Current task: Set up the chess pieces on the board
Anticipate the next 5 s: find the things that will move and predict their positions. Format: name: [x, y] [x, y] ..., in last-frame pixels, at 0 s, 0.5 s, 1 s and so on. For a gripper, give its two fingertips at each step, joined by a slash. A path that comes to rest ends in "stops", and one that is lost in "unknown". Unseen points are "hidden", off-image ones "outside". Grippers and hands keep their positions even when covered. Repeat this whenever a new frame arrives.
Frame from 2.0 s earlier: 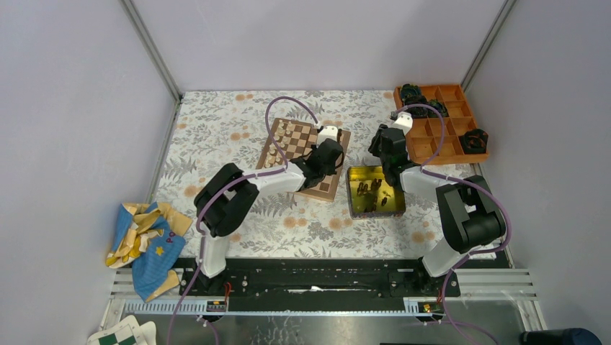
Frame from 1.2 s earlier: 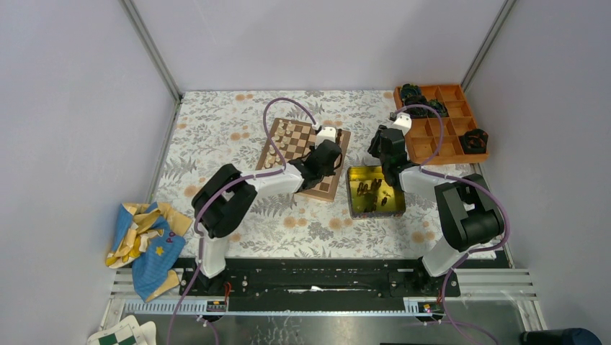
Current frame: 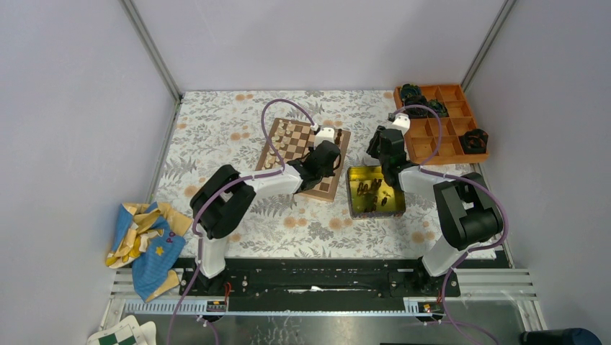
left gripper: [325, 169]/[332, 170] [325, 169]/[332, 170] [325, 169]/[332, 170] [317, 162]/[336, 164] [300, 136]/[336, 137] [285, 143]/[322, 143] [281, 143]/[319, 143] stops
right gripper: [368, 152]/[381, 156] [368, 152]/[381, 156] [368, 152]/[381, 156] [368, 152]/[381, 157] [365, 156]/[379, 160] [360, 169]/[374, 171] [358, 182]/[371, 183] [357, 187]/[369, 188] stops

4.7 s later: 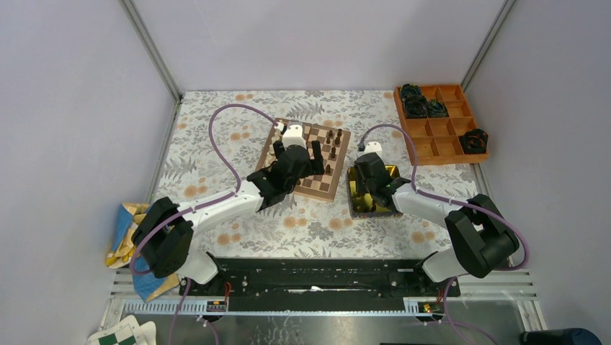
dark chess piece: [360, 188] [360, 188] [360, 188] [360, 187] [360, 184] hidden hidden hidden hidden hidden [330, 161]
left gripper: [278, 142]/[316, 142] [277, 142]/[315, 142] [277, 142]/[315, 141] [276, 142]/[314, 141] [276, 142]/[314, 141] [271, 140]/[310, 137] [265, 141]/[304, 135] [259, 141]/[298, 134] [252, 142]/[292, 133] stops
right gripper: [358, 190]/[366, 191] [358, 190]/[365, 191] [358, 190]/[364, 191] [358, 189]/[364, 190] [358, 184]/[364, 185] [355, 172]/[361, 173] [348, 167]/[353, 168] [340, 163]/[345, 163] [332, 158]/[337, 158] stops

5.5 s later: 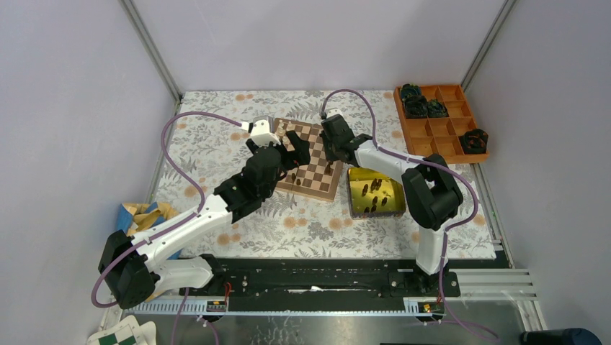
left gripper: [251, 142]/[291, 132] [251, 142]/[291, 132] [250, 142]/[290, 132] [225, 145]/[264, 131] [216, 149]/[253, 133] [212, 151]/[250, 135] [209, 154]/[246, 136] stops
right gripper: [327, 160]/[333, 160] [326, 160]/[335, 160] [325, 158]/[336, 158] [315, 156]/[328, 156] [304, 166]/[316, 164] [296, 173]/[307, 170] [289, 178]/[300, 175] [290, 178]/[299, 176] [291, 178]/[297, 176] [293, 171]/[299, 169] [295, 164]/[301, 162]

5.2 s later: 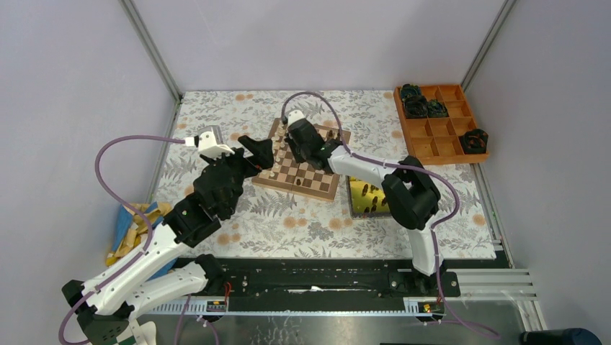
right gripper: [296, 161]/[302, 159] [311, 149]/[317, 148] [316, 147]/[321, 146] [317, 146]/[323, 145] [319, 146]/[325, 145] [321, 147]/[327, 146] stops

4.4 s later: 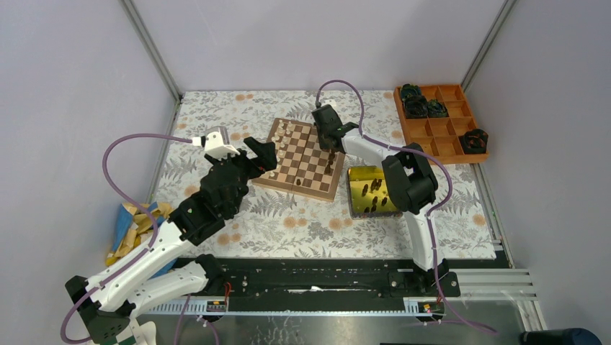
left gripper: [209, 155]/[247, 139] [209, 155]/[247, 139] [209, 155]/[247, 139] [210, 155]/[248, 139] [210, 155]/[249, 139] [211, 155]/[250, 139] [212, 154]/[251, 139] [219, 155]/[258, 141] [256, 160]/[293, 154] [273, 169]/[302, 167] [287, 178]/[309, 180]
right gripper: [323, 149]/[328, 148] [323, 149]/[329, 148] [323, 149]/[330, 148] [323, 149]/[331, 148] [323, 148]/[332, 147] [322, 145]/[332, 144] [322, 141]/[333, 141] [323, 147]/[334, 147] [347, 150]/[359, 151] [354, 151]/[366, 153] [359, 152]/[371, 154]

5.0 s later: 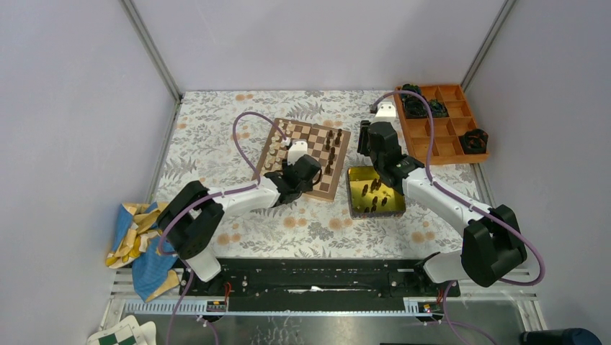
left gripper: [287, 178]/[309, 180] [293, 180]/[305, 181] [296, 180]/[303, 181] [296, 179]/[303, 180] [305, 162]/[312, 163] [312, 156]/[319, 156] [316, 154]/[323, 155] [320, 154]/[327, 154] stops

